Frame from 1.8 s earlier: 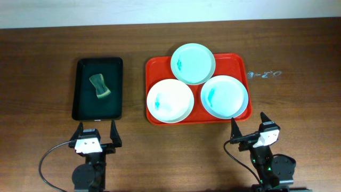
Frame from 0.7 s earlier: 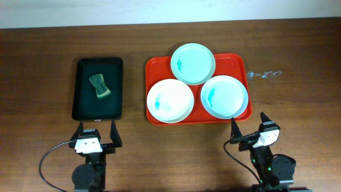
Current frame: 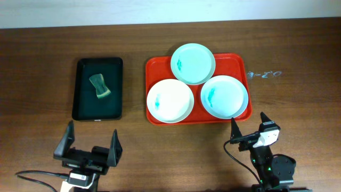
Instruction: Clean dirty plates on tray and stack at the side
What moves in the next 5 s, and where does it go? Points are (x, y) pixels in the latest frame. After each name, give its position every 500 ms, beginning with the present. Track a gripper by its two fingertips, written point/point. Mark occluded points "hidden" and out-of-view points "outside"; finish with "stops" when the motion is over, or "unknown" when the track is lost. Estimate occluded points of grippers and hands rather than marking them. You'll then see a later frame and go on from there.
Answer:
green and yellow sponge: (100, 86) (100, 86) (100, 86) (100, 86) (100, 86) (99, 87) (97, 91) (97, 85) (135, 81) (164, 97) (168, 100)
robot's left gripper: (72, 121)/(113, 129) (86, 52)/(120, 59) (84, 70)/(104, 63) (87, 81)/(103, 74) (101, 82)/(101, 82) (102, 95)/(104, 94) (93, 88)/(98, 86) (90, 61)/(90, 61) (120, 58)/(120, 58) (169, 98)/(172, 98) (101, 78)/(126, 66)

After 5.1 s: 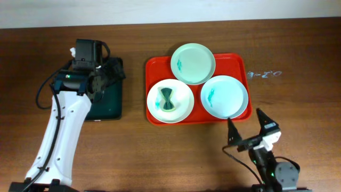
green and yellow sponge: (167, 99) (167, 99) (167, 99) (167, 99) (167, 99) (167, 100) (167, 101) (163, 96) (124, 88) (93, 84) (92, 84)
white plate: (170, 101) (170, 101) (170, 101) (170, 101) (170, 101) (170, 101) (170, 101) (171, 99) (176, 88) (184, 75) (205, 65)
robot's left gripper: (93, 83)/(118, 70) (92, 84)/(118, 70) (92, 85)/(118, 72) (94, 85)/(119, 71) (120, 82)/(129, 79) (166, 97)/(174, 97) (158, 100)/(158, 100) (174, 98)/(174, 98) (145, 85)/(145, 85) (85, 79)/(85, 79) (85, 79)/(85, 79)
robot's right gripper: (229, 118)/(256, 109) (232, 90)/(261, 73) (187, 101)/(196, 102) (190, 88)/(198, 87) (190, 95)/(192, 95) (190, 95)/(191, 95) (191, 96)/(191, 96) (190, 96)/(190, 96) (192, 96)/(192, 96) (191, 61)/(191, 61) (188, 65)/(188, 65)

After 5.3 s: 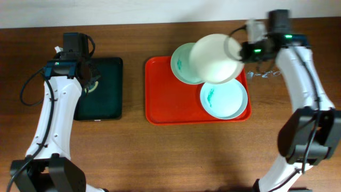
green and yellow sponge: (91, 84) (91, 84) (91, 83) (97, 83) (127, 84) (157, 85) (167, 87) (168, 85) (167, 88) (153, 81) (122, 77)
white plate: (217, 59) (275, 73) stops
pale green plate: (193, 63) (193, 63) (193, 63) (192, 65) (185, 74) (179, 83) (176, 87) (175, 87) (174, 87) (175, 87) (178, 74)
robot's left gripper: (85, 79)/(85, 79) (85, 79)/(85, 79) (85, 77)/(85, 77) (85, 77)/(85, 77) (86, 77)/(86, 77) (140, 76)/(140, 76) (172, 84)/(172, 84) (165, 78)/(165, 78) (153, 85)/(153, 85) (153, 93)/(153, 93) (100, 72)/(100, 72)
robot's right gripper: (244, 53)/(244, 53) (291, 80)/(299, 88) (236, 40)/(252, 38) (203, 59)/(213, 55) (204, 65)/(204, 65) (196, 82)/(196, 82) (195, 83)/(196, 83) (194, 83)/(194, 83) (194, 83)/(194, 83) (193, 84)/(193, 84) (195, 57)/(195, 57)

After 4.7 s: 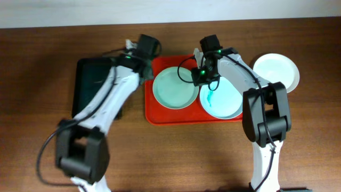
green and yellow sponge: (145, 75) (107, 79) (99, 79) (100, 79) (102, 79) (106, 79) (116, 79) (133, 85) (151, 92) (162, 96) (104, 88)
pale green plate: (176, 87) (179, 65) (230, 54) (269, 69) (276, 73) stops
light blue plate: (223, 97) (223, 97) (223, 97) (223, 97) (223, 97) (219, 96) (209, 93) (192, 94) (174, 95) (170, 95) (170, 95)
robot's left gripper: (136, 71)/(136, 71) (94, 74)/(94, 74) (94, 74)/(94, 74) (96, 74)/(96, 74) (97, 72)/(97, 72) (97, 72)/(97, 72) (105, 73)/(105, 73) (161, 82)/(161, 82) (160, 93)/(160, 93) (169, 92)/(169, 92) (108, 65)/(108, 65)
robot's right gripper: (196, 81)/(196, 81) (183, 49)/(183, 49) (238, 47)/(238, 47) (295, 76)/(303, 82) (232, 77)/(247, 74) (228, 102)/(242, 99) (231, 96)/(234, 96) (192, 89)/(192, 88) stops

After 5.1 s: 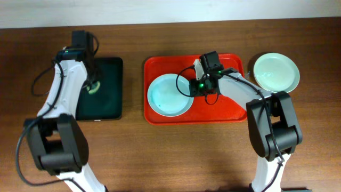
green and yellow sponge: (93, 86) (99, 91) (99, 91) (101, 90) (109, 82) (147, 86) (162, 88) (106, 92) stops
light blue plate: (170, 95) (177, 93) (178, 92) (179, 90) (177, 86) (174, 83) (169, 83) (172, 67) (191, 61) (223, 55) (284, 63)
robot's left gripper: (90, 78)/(90, 78) (83, 79)/(105, 66) (83, 78)/(105, 66) (89, 79)/(104, 71) (99, 89)/(99, 89) (154, 70)/(154, 70) (150, 83)/(150, 83) (102, 86)/(102, 86) (93, 93)/(114, 82) (87, 88)/(109, 76) (87, 88)/(109, 76)
robot's right gripper: (192, 91)/(192, 91) (209, 72)/(210, 72) (202, 62)/(202, 62) (198, 81)/(198, 81) (199, 81)/(199, 81) (192, 79)/(192, 79) (190, 79)/(190, 79) (189, 53)/(189, 53) (193, 48)/(193, 48) (209, 57)/(209, 57) (303, 75)/(304, 77)

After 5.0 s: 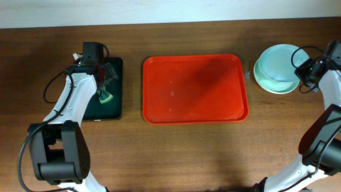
light blue plate: (284, 63) (277, 73) stops
robot's left gripper: (87, 88)/(109, 76) (87, 87)/(109, 75) (87, 87)/(109, 75) (87, 88)/(109, 76) (87, 88)/(109, 76) (87, 89)/(109, 77) (89, 98)/(118, 100) (93, 120)/(122, 123) (81, 123)/(111, 120) stops
robot's right gripper: (303, 75)/(304, 77) (272, 73)/(295, 89) (240, 93)/(266, 102) (230, 115)/(256, 109) (234, 118)/(260, 114) stops

